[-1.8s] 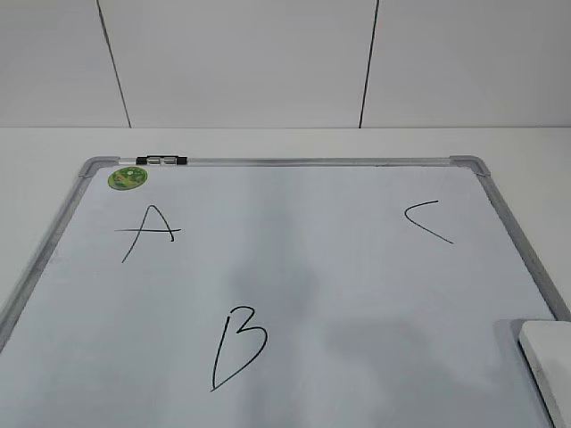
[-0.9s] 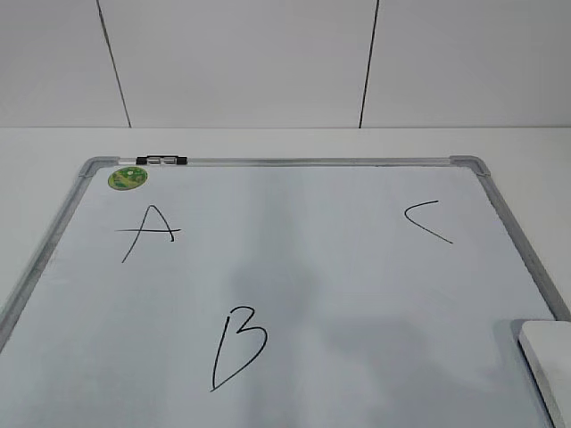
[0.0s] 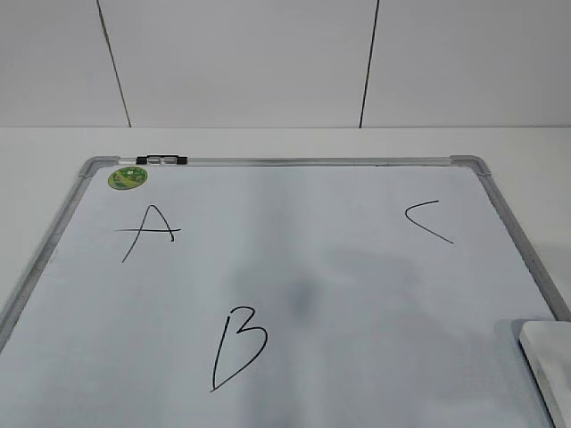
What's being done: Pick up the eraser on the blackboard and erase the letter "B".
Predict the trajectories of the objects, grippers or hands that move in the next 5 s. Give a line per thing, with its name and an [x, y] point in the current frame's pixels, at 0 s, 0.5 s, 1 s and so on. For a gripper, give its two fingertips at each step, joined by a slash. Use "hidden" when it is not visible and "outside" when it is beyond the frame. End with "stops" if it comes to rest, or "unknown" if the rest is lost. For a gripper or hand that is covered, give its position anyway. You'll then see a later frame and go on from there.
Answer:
robot's left gripper: outside outside outside [5, 227]/[28, 228] [28, 239]/[50, 240] [40, 244]/[61, 245] [45, 251]/[65, 251] [51, 254]/[64, 254] [59, 254]/[61, 254] stops
robot's right gripper: outside outside outside outside outside outside outside outside outside outside [545, 388]/outside

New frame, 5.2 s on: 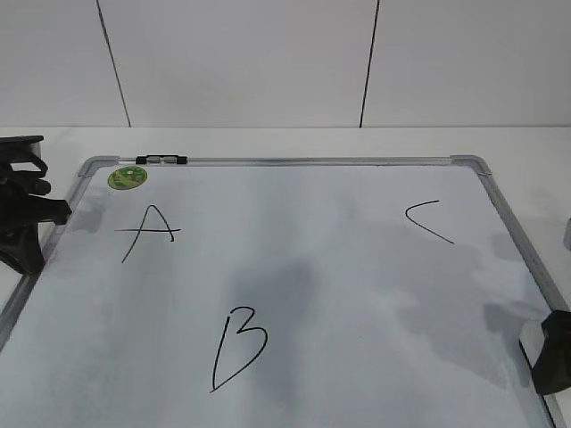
white eraser: [568, 378] [568, 378] [568, 378] [568, 378] [568, 378] [568, 378] [569, 374] [560, 354] [496, 332] [387, 319] [303, 333]
robot's right gripper: [541, 392]/outside [546, 392]/outside [550, 393]/outside [549, 396]/outside [549, 403]/outside [547, 405]/outside [550, 404]/outside [550, 349]/outside [460, 332]/[515, 324] [330, 317]/[377, 303] [297, 323]/[342, 304]

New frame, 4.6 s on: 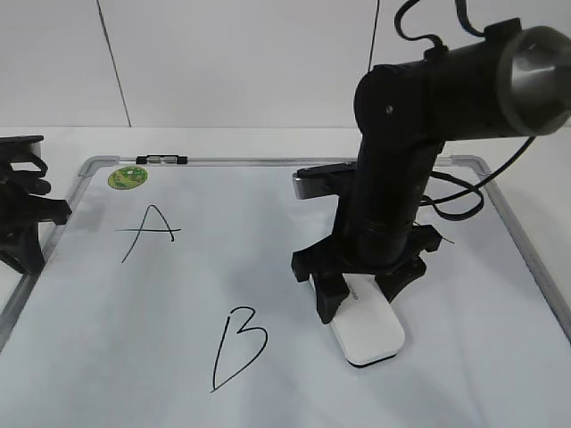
white eraser: [357, 315] [281, 340] [221, 368] [257, 326] [261, 324] [217, 366] [223, 357] [296, 277] [355, 227] [457, 216] [520, 243]
robot's right gripper: [323, 317]/[369, 303] [267, 336]/[312, 312] outside/[206, 385] [231, 334]/[278, 311] [281, 290]/[325, 276] [166, 406]/[218, 364] [184, 374]/[235, 340] [260, 291]/[304, 275] [311, 214]/[356, 204] [434, 218]/[483, 217] [494, 233]/[542, 233]

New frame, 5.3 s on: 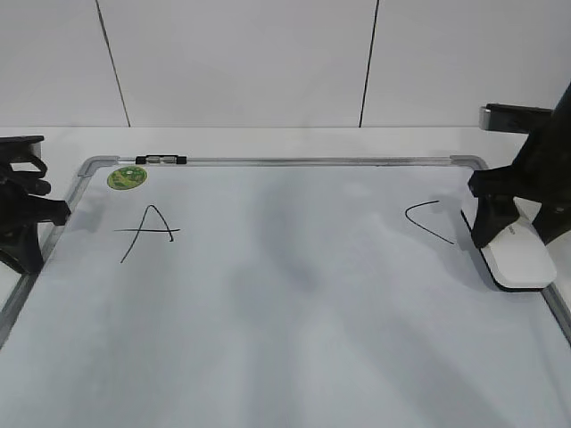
robot's left gripper: [57, 254]/[59, 254] [56, 255]/[59, 255] [56, 256]/[59, 256] [56, 256]/[59, 256] [56, 255]/[59, 255] [40, 254]/[64, 254] [20, 212]/[51, 214] outside/[11, 171] outside outside outside
robot's right gripper: [479, 241]/[525, 242] [483, 243]/[528, 243] [480, 254]/[524, 255] [479, 254]/[526, 256] [478, 212]/[533, 214] [489, 170]/[537, 173] [524, 103]/outside outside outside outside outside

